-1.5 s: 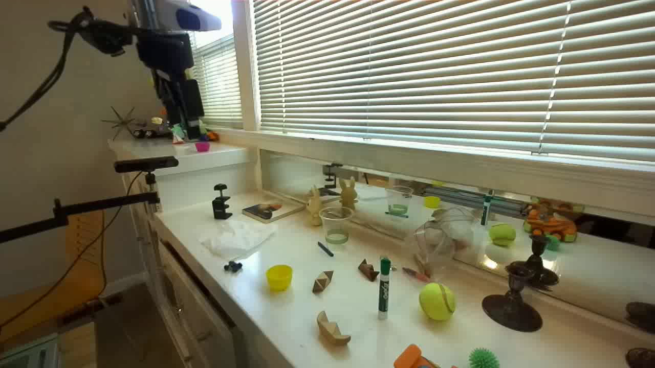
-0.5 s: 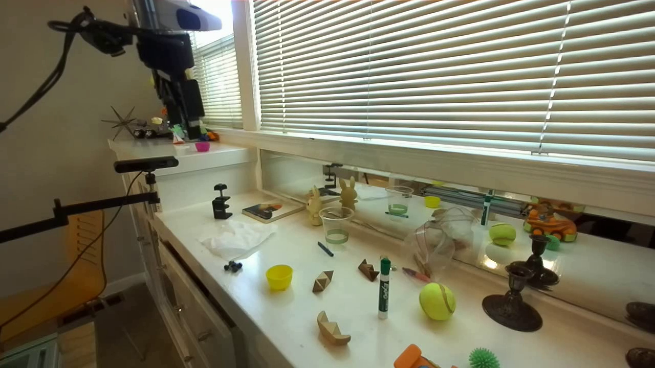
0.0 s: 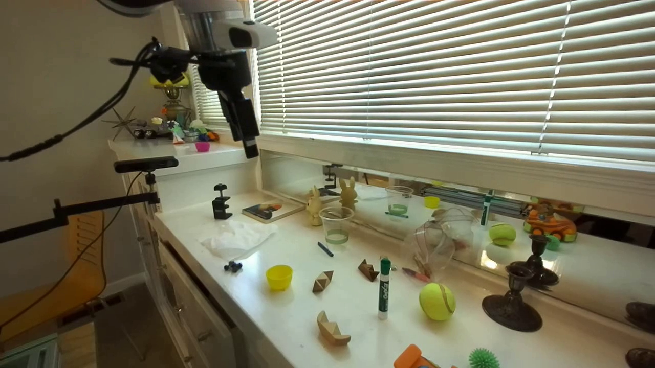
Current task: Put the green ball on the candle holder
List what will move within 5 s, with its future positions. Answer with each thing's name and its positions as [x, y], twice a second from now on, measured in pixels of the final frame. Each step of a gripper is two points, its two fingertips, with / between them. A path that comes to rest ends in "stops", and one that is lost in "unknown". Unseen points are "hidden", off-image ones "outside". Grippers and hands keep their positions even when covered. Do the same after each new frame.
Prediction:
gripper: [252, 157]/[241, 141] [283, 161]/[273, 145] [291, 162]/[282, 147] [366, 196]/[361, 177] [405, 214]/[400, 195] [411, 223]/[403, 203] [429, 242]/[414, 216] [430, 255]/[414, 227] [434, 265]/[415, 237] [449, 279]/[424, 251] [450, 293]/[424, 264]

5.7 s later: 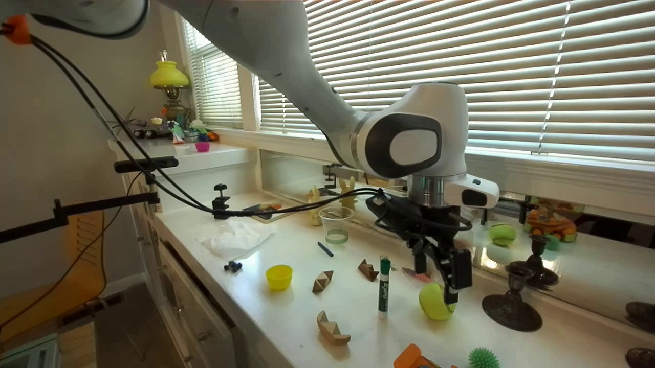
green tennis ball: [437, 302] [437, 302] [437, 302] [438, 300] [447, 288] [485, 253] [497, 251] [509, 250] [515, 248] [521, 248] [520, 252]
gripper: [449, 302]/[422, 274] [450, 310]/[421, 282] [454, 310]/[425, 283] [449, 310]/[429, 290] [458, 296]/[437, 278] [502, 260]/[474, 242] [515, 252]/[487, 234] [524, 257]/[497, 238] [530, 256]/[503, 237] [536, 256]/[509, 238] [535, 260]/[508, 241]

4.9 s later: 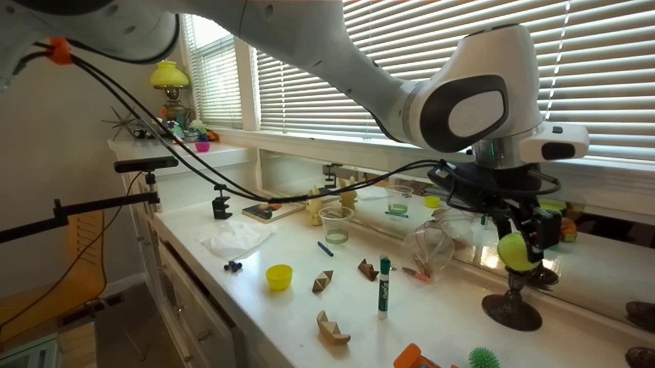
gripper: [535, 260]/[508, 241] [535, 261]/[508, 243] [534, 265]/[507, 245] [539, 264]/[512, 245] [538, 261]/[512, 242] [538, 263]/[511, 243] [546, 261]/[507, 234] [531, 245]/[492, 221] [472, 203]/[430, 185] [403, 201]/[366, 185] [379, 224]/[345, 210]

